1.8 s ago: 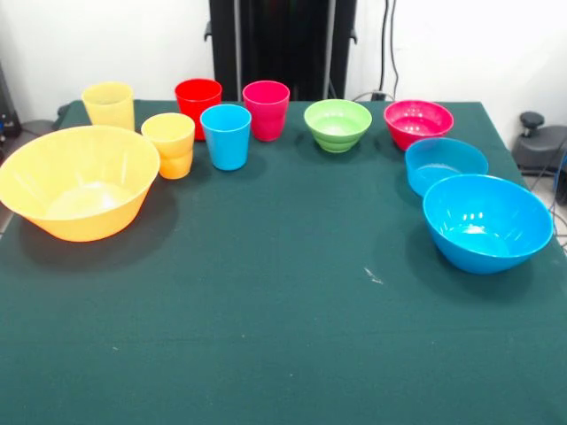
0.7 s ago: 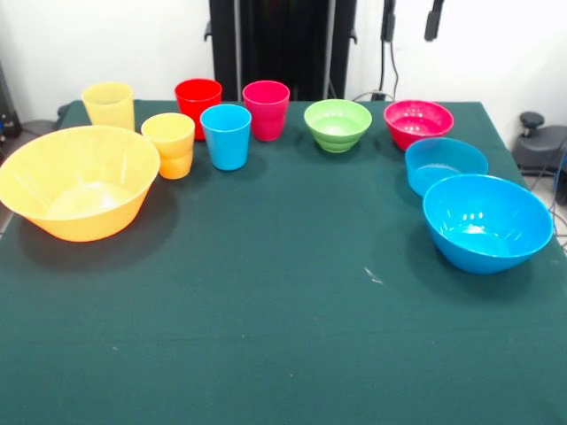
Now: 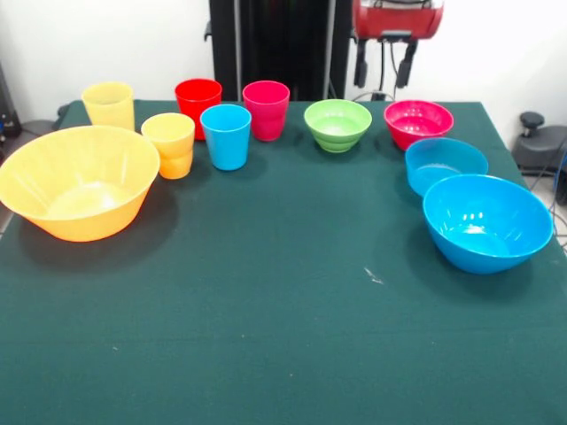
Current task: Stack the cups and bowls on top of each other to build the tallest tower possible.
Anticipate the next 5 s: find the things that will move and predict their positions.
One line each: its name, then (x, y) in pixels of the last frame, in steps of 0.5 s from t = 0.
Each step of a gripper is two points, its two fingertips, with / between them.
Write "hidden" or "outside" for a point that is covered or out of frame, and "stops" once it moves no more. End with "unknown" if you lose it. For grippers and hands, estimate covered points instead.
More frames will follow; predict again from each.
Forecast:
gripper: (400, 86)/(369, 86) (364, 102)/(334, 99) (332, 101)/(299, 94) (297, 114)/(262, 103) (269, 144)/(233, 133) (259, 170)/(223, 159) (243, 185)/(207, 174) (215, 188)/(178, 176) (178, 173)/(138, 158) (165, 167)/(124, 151) (150, 164)/(109, 148)

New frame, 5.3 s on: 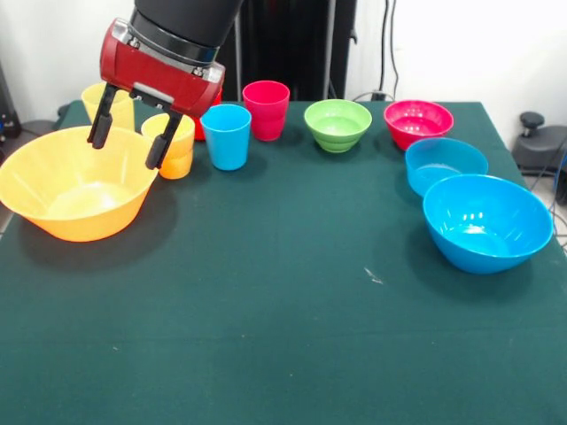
gripper: (148, 165)/(107, 149) (151, 167)/(110, 152) (155, 169)/(114, 154) (168, 166)/(129, 153) (177, 173)/(141, 162) (190, 188)/(156, 179) (197, 187)/(164, 178) (196, 169)/(162, 160) (189, 153)/(153, 143) (177, 150)/(142, 139) (175, 158)/(141, 149)

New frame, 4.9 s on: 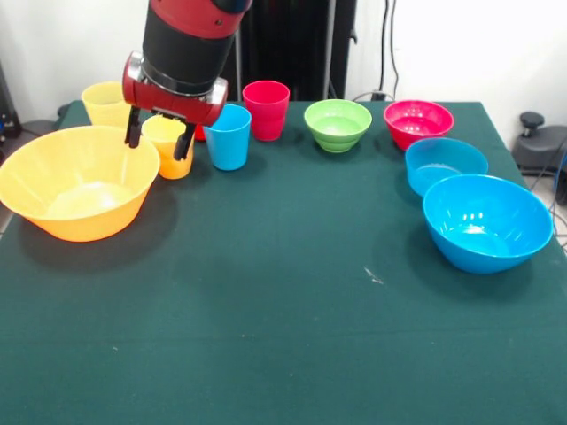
gripper: (175, 158)/(141, 148) (176, 166)/(143, 157) (178, 168)/(145, 160) (179, 172)/(146, 164) (178, 182)/(146, 174) (177, 195)/(145, 188) (173, 200)/(142, 193) (169, 197)/(137, 190) (167, 196)/(135, 189) (168, 192)/(136, 184) (173, 187)/(142, 180)

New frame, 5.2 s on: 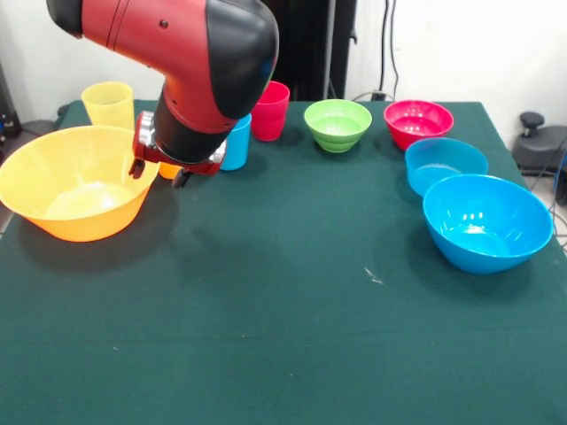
gripper: (174, 185)/(143, 178) (174, 185)/(143, 178) (173, 184)/(143, 177) (173, 183)/(142, 175) (174, 183)/(143, 176) (176, 185)/(146, 178) (179, 187)/(149, 180) (178, 186)/(150, 181) (160, 181)/(160, 181) stops

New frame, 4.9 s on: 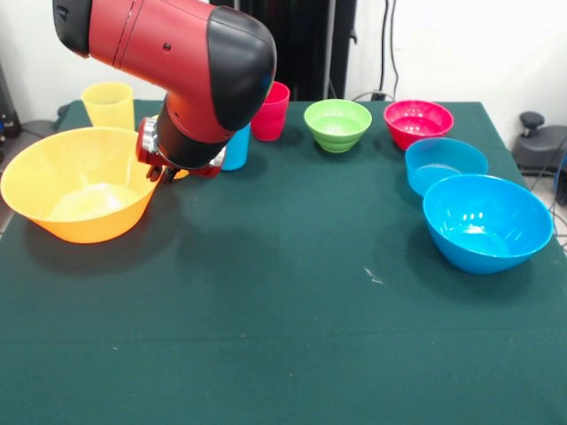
large yellow bowl: (83, 184) (83, 184) (85, 186) (89, 188) (98, 196) (113, 196) (129, 191) (147, 188) (169, 184) (191, 181) (217, 179)
gripper: (160, 181)/(160, 181) (160, 175)/(160, 175) (159, 159)/(159, 159) (164, 155)/(164, 155) (171, 162)/(171, 162) (186, 163)/(186, 163) (199, 158)/(199, 158) (215, 154)/(215, 154) (237, 150)/(237, 150) (255, 149)/(255, 149) (284, 150)/(284, 150)

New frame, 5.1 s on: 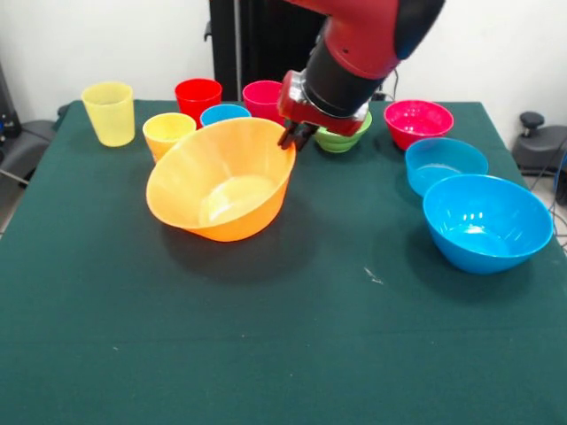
large yellow bowl: (222, 179) (228, 180) (225, 183) (226, 185) (229, 184) (231, 183) (237, 186) (242, 189) stops
gripper: (289, 150)/(289, 150) (296, 152)/(296, 152) (295, 160)/(295, 160) (296, 163)/(296, 163) (300, 161)/(300, 161) (301, 160)/(301, 160) (301, 159)/(301, 159) (315, 163)/(288, 154) (315, 161)/(288, 152) (326, 156)/(297, 147) (362, 149)/(332, 140)

